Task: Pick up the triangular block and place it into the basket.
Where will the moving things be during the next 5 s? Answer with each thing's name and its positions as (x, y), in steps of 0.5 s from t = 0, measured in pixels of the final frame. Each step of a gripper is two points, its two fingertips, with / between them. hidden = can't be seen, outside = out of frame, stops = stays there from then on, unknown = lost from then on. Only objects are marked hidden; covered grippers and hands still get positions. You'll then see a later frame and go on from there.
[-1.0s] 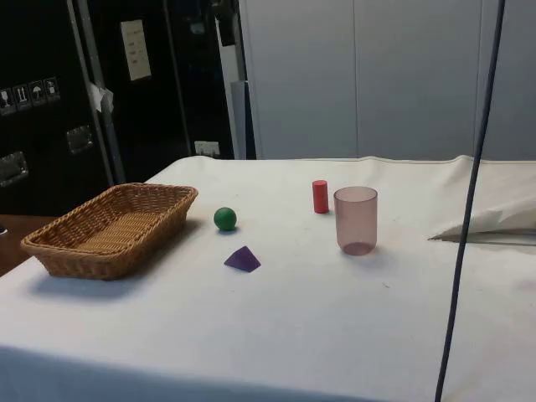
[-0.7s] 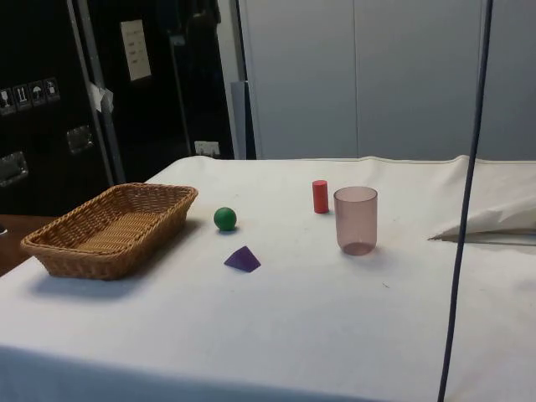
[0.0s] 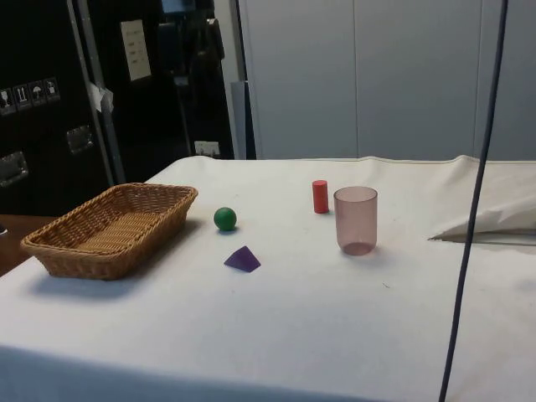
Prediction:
purple triangular block: (243, 260) (243, 260) (243, 260) (243, 260) (243, 260) (243, 260) (243, 260) (241, 260) (234, 250) (223, 219) (208, 193)
black two-finger gripper: (189, 110)/(217, 95) (209, 147)/(236, 131) (223, 186)/(252, 166) (220, 221)/(253, 198) (225, 242)/(258, 217) (226, 253)/(259, 229) (225, 261)/(253, 242) (231, 262)/(244, 253) (225, 251)/(237, 243) (213, 220)/(227, 212) (198, 194)/(212, 187)

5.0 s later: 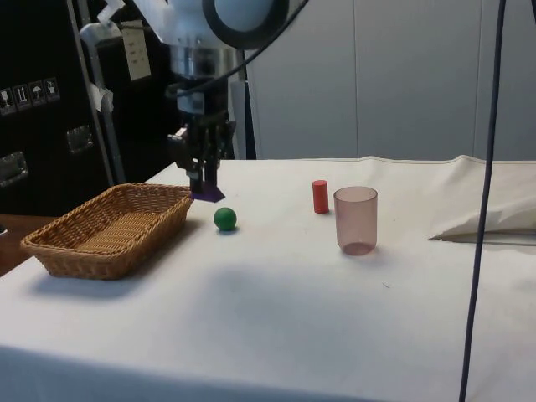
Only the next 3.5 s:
purple triangular block: (207, 192) (182, 182) (160, 183) (137, 195) (130, 217) (124, 230) stops
black two-finger gripper: (197, 192)/(211, 185) (172, 182)/(186, 175) (150, 183)/(164, 177) (128, 195)/(142, 188) (121, 217)/(135, 209) (110, 229)/(138, 213) (103, 223)/(143, 203) (102, 208)/(142, 190)

